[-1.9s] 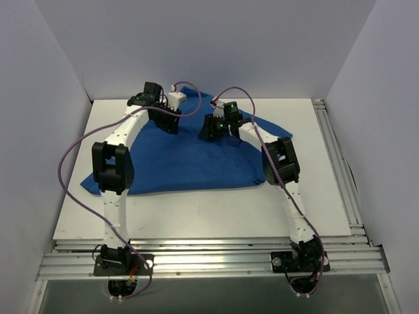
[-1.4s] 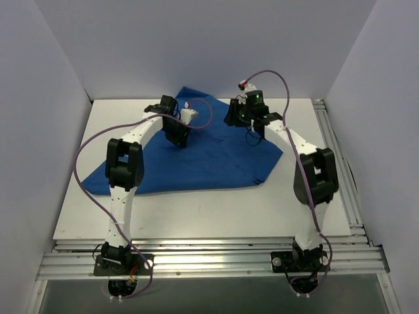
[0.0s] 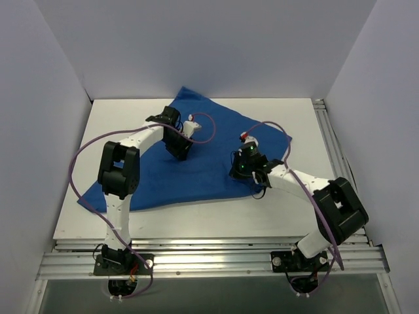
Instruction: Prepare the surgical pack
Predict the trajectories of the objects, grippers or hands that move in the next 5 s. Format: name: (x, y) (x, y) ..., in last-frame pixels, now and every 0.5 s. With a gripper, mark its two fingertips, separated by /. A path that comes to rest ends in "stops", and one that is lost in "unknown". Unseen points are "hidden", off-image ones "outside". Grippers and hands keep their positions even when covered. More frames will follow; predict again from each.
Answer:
robot's left gripper: (179, 155)/(185, 160) (154, 141)/(162, 147) (146, 196)/(154, 201) (146, 195)/(154, 200) (143, 174)/(153, 180) (149, 183)/(158, 189) (148, 182)/(158, 187) (149, 173)/(160, 179) (147, 175)/(157, 181) (139, 184)/(150, 190) (137, 189)/(148, 196)
robot's right gripper: (229, 174)/(229, 174) (232, 179)/(232, 179) (238, 191)/(238, 191) (255, 187)/(255, 187) (241, 167)/(241, 167) (222, 173)/(222, 173) (222, 172)/(222, 172) (227, 184)/(227, 184) (223, 183)/(223, 183) (230, 182)/(230, 182) (237, 190)/(237, 190)

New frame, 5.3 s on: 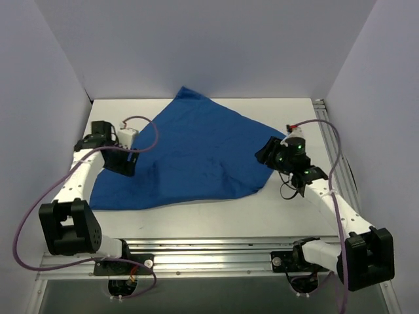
blue surgical wrap cloth: (190, 156) (190, 156) (190, 156) (190, 156) (197, 153) (204, 150) stops
robot's left gripper: (118, 169)/(134, 175) (70, 201)/(90, 194) (76, 202)/(88, 197) (88, 194)/(88, 194) (125, 150)/(125, 150) (183, 144)/(183, 144) (205, 157)/(206, 157) (211, 172)/(212, 173) (212, 169)/(220, 177) (196, 145)/(201, 152) (144, 176)/(153, 180)
robot's right gripper: (257, 155)/(264, 158) (281, 158)/(289, 163) (281, 155)/(290, 160) (280, 158)/(289, 162) (277, 162)/(285, 166) (239, 171)/(241, 171) (214, 179)/(214, 179) (214, 178)/(214, 178) (224, 169)/(226, 170) (219, 159)/(222, 160) (202, 170)/(202, 170)

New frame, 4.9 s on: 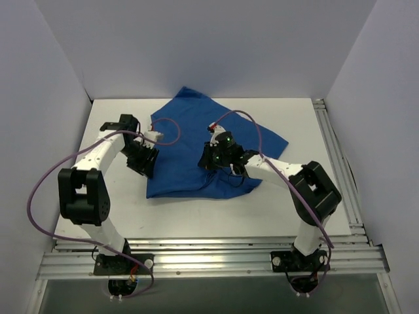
blue surgical wrap cloth: (205, 150) (206, 150) (206, 150) (206, 150) (202, 149) (196, 148) (186, 150) (185, 150) stops
robot's left gripper: (143, 174)/(152, 178) (145, 182)/(154, 186) (141, 174)/(153, 180) (142, 175)/(154, 181) (142, 174)/(154, 179) (143, 174)/(154, 179) (145, 175)/(155, 179) (147, 174)/(157, 177) (140, 171)/(152, 174) (131, 157)/(147, 161) (136, 155)/(148, 155)
robot's right gripper: (199, 164)/(199, 164) (210, 175)/(210, 175) (284, 133)/(294, 139) (277, 143)/(286, 148) (273, 144)/(273, 144) (241, 126)/(241, 126) (181, 124)/(181, 124) (165, 135)/(166, 135) (158, 150)/(159, 151) (149, 138)/(158, 141) (189, 144)/(198, 144)

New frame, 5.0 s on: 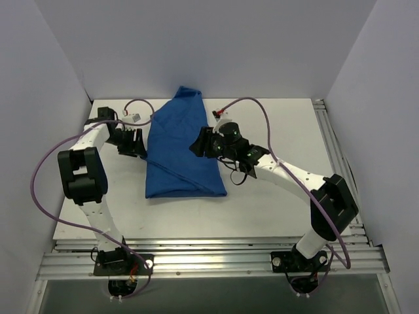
blue surgical wrap cloth: (183, 148) (183, 148) (183, 148) (184, 149) (184, 151) (185, 154) (182, 169) (181, 173) stops
robot's left gripper: (137, 155)/(147, 155) (145, 157)/(145, 157) (145, 158)/(145, 158) (131, 142)/(137, 142) (157, 138)/(162, 140) (157, 154)/(162, 155) (154, 171)/(159, 173) (153, 150)/(158, 152) (148, 144)/(155, 146) (142, 134)/(154, 135) (151, 137)/(156, 137)
robot's right gripper: (191, 148)/(199, 148) (203, 181)/(205, 180) (202, 191)/(202, 191) (202, 131)/(205, 131) (196, 143)/(197, 143) (199, 150)/(199, 150) (198, 170)/(198, 170) (198, 137)/(199, 137) (203, 127)/(203, 127) (202, 117)/(210, 122) (202, 121)/(203, 122)

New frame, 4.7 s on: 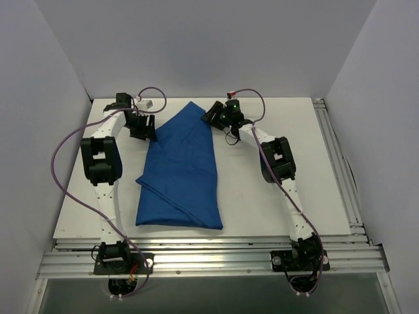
blue surgical wrap cloth: (181, 173) (181, 173) (181, 171) (181, 182) (181, 197) (179, 207) (180, 200) (184, 180) (183, 171) stops
robot's left gripper: (146, 139)/(157, 140) (155, 136)/(155, 136) (155, 132)/(156, 132) (148, 150)/(148, 150) (148, 174)/(149, 175) (141, 188)/(148, 197) (135, 205)/(144, 214) (142, 185)/(148, 191) (148, 138)/(159, 156) (171, 140)/(178, 152) (174, 148)/(174, 148)
robot's right gripper: (201, 119)/(206, 122) (203, 120)/(203, 120) (203, 113)/(203, 113) (198, 138)/(198, 138) (200, 184)/(200, 184) (199, 206)/(199, 206) (198, 205)/(198, 205) (199, 170)/(199, 170) (201, 165)/(201, 165) (201, 166)/(201, 166) (204, 171)/(212, 166)

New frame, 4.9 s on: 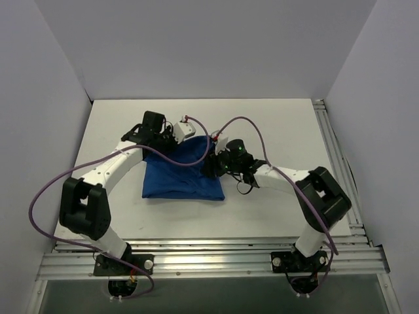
blue surgical wrap cloth: (183, 171) (183, 171) (184, 173) (184, 173) (184, 177) (184, 183) (184, 183) (184, 183) (185, 186) (187, 189) (189, 191)
robot's left gripper: (175, 149)/(175, 149) (169, 160)/(169, 160) (166, 172)/(166, 172) (165, 172)/(165, 173) (146, 164)/(155, 176) (139, 171)/(153, 176) (141, 170)/(153, 174) (147, 170)/(148, 170) (148, 174)/(149, 174) (150, 180)/(151, 181) (153, 187)/(154, 188)
robot's right gripper: (202, 170)/(208, 165) (213, 171)/(222, 164) (199, 166)/(210, 159) (189, 153)/(190, 152) (185, 193)/(185, 193) (185, 218)/(191, 207) (202, 181)/(215, 172) (210, 181)/(214, 180) (216, 179)/(217, 179) (217, 179)/(217, 179) (220, 175)/(220, 175)

